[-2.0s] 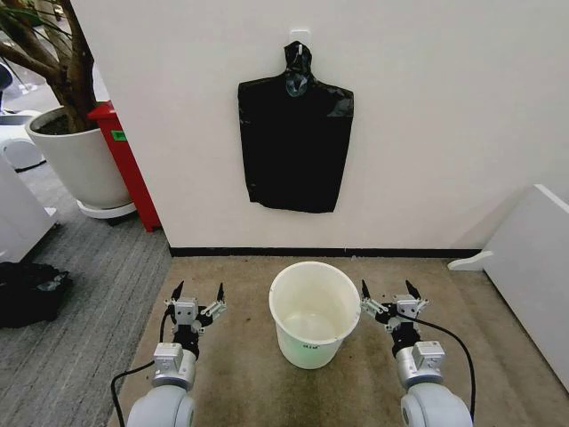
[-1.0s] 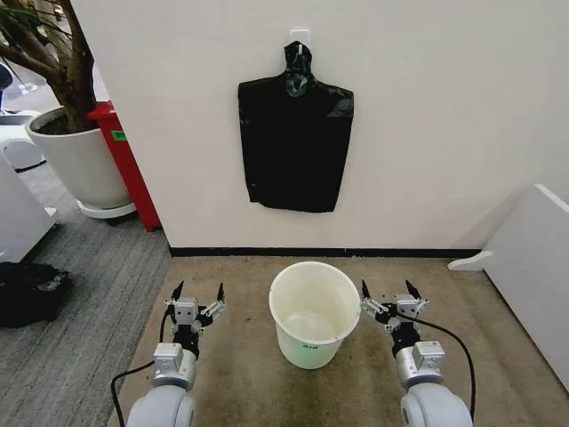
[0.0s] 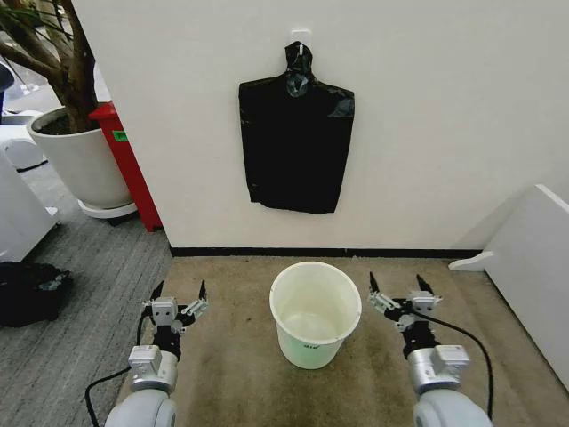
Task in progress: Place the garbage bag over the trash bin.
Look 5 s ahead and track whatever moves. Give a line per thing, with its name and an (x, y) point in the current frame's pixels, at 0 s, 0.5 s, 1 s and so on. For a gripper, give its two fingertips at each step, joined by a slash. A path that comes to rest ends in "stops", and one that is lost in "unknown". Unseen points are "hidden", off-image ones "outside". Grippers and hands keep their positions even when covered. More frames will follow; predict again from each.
robot's left gripper: (164, 285)/(202, 283) (95, 276)/(142, 268) (63, 271)/(117, 263) (89, 290)/(139, 288) (85, 278)/(135, 276) (76, 281)/(128, 278) (74, 281)/(127, 277) (74, 281)/(126, 278) (64, 284)/(119, 280) stops
robot's right gripper: (415, 272)/(375, 272) (444, 257)/(398, 252) (429, 268)/(387, 264) (427, 258)/(391, 248) (387, 219)/(379, 196) (348, 183)/(345, 156) (316, 134)/(314, 101) (296, 101)/(293, 65) (290, 89)/(285, 53) (298, 86)/(294, 58) (297, 75)/(296, 65)

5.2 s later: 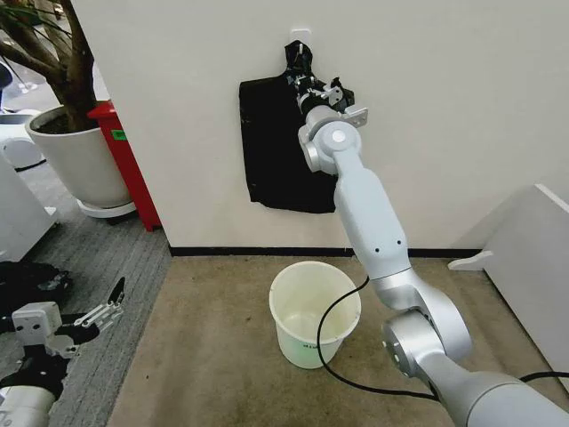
robot's left gripper: (63, 284)/(118, 279) (63, 283)/(118, 278) (64, 276)/(118, 271) (64, 274)/(119, 269) stops
robot's right gripper: (297, 74)/(297, 72) (299, 87)/(299, 86) (301, 127)/(301, 127) (302, 168)/(302, 168) (311, 198)/(311, 198) (310, 205)/(310, 205) (307, 192)/(307, 192) (305, 222)/(304, 221) (304, 213)/(303, 210) (308, 202)/(303, 183) (300, 198)/(301, 163)

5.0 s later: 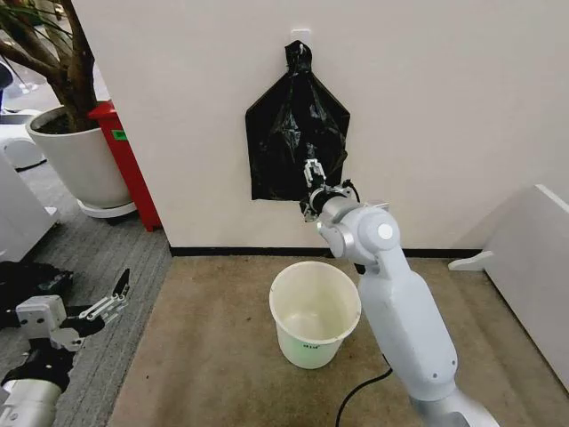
robot's left gripper: (68, 275)/(123, 271) (71, 277)/(125, 274) (71, 277)/(125, 275) (72, 277)/(126, 275) (72, 276)/(126, 274) (75, 272)/(129, 270) (74, 271)/(129, 270) (74, 270)/(128, 269) (74, 267)/(128, 266) (73, 257)/(127, 256) (72, 257)/(127, 256)
robot's right gripper: (300, 198)/(301, 163) (300, 197)/(303, 165) (298, 189)/(298, 175) (300, 193)/(300, 193) (296, 202)/(296, 202) (296, 191)/(296, 191) (293, 189)/(292, 183) (297, 194)/(288, 175) (308, 188)/(286, 166) (317, 222)/(295, 201) (323, 143)/(284, 154)

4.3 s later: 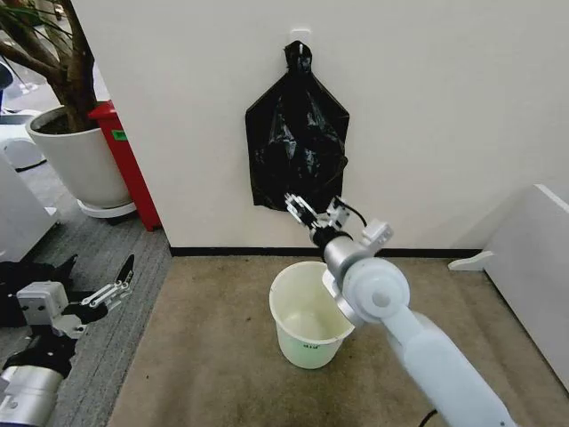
robot's left gripper: (73, 258)/(127, 257) (73, 257)/(127, 256) (72, 256)/(127, 256) (73, 254)/(127, 252) (74, 248)/(128, 247) (73, 243)/(127, 242) (79, 236)/(133, 237) (128, 188)/(178, 204) (124, 139)/(170, 161) (170, 124)/(209, 143) (206, 85)/(242, 104)
robot's right gripper: (307, 209)/(285, 188) (333, 169)/(299, 165) (312, 123)/(277, 146) (311, 139)/(290, 155) (315, 147)/(295, 164) (317, 157)/(310, 163) (314, 142)/(314, 142) (313, 139)/(313, 139) (314, 141)/(314, 141) (314, 139)/(314, 140) (318, 136)/(318, 136)

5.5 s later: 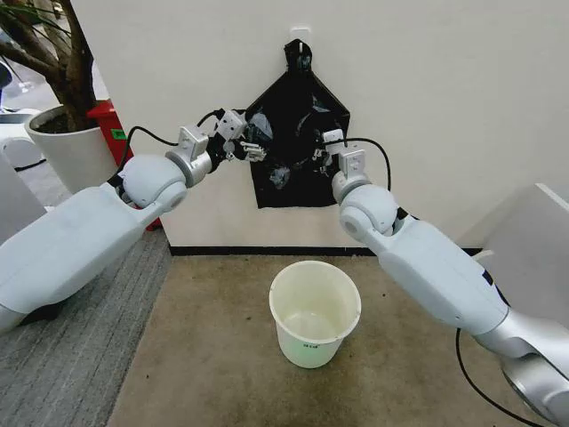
black garbage bag: (294, 144) (295, 145) (296, 144) (296, 144) (297, 145) (300, 147) (298, 157) (294, 169) (294, 168) (308, 149) (315, 170)
robot's left gripper: (243, 112)/(271, 138) (250, 110)/(274, 142) (247, 107)/(269, 142) (256, 111)/(274, 145) (251, 110)/(271, 134) (259, 119)/(267, 125) (251, 103)/(251, 103) (251, 131)/(251, 131) (252, 131)/(252, 131) (266, 85)/(266, 85) (275, 106)/(275, 106)
robot's right gripper: (319, 139)/(319, 139) (321, 143)/(321, 143) (325, 138)/(325, 138) (322, 137)/(322, 137) (325, 138)/(325, 138) (333, 140)/(333, 140) (343, 130)/(343, 130) (339, 157)/(338, 157) (346, 165)/(346, 165) (384, 111)/(383, 111) (404, 97)/(404, 97)

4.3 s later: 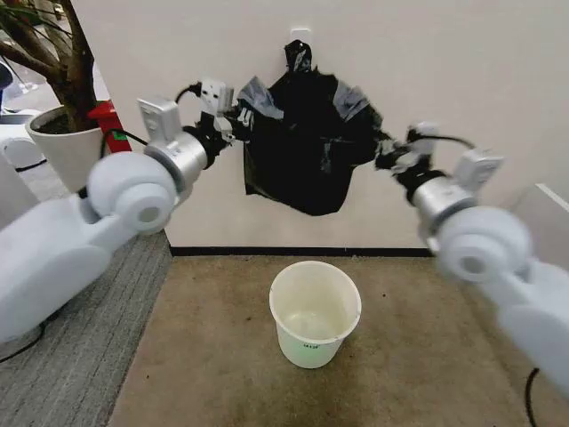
black garbage bag: (306, 141) (312, 162) (318, 183) (325, 205) (334, 225) (342, 242) (346, 245) (342, 250) (317, 254) (306, 272) (301, 293)
robot's left gripper: (260, 99)/(260, 100) (273, 75)/(273, 75) (273, 166)/(273, 166) (286, 183)/(286, 183) (307, 202)/(307, 202) (369, 177)/(369, 177) (336, 194)/(337, 195) (322, 202)/(322, 202) (271, 212)/(271, 212) (256, 233)/(256, 233) (247, 276)/(247, 276)
robot's right gripper: (373, 130)/(373, 130) (392, 92)/(392, 92) (387, 164)/(387, 164) (395, 162)/(394, 162) (376, 198)/(376, 198) (387, 202)/(386, 202) (388, 204)/(387, 204) (379, 222)/(379, 222) (367, 231)/(367, 231) (342, 256)/(341, 256) (344, 286)/(344, 286)

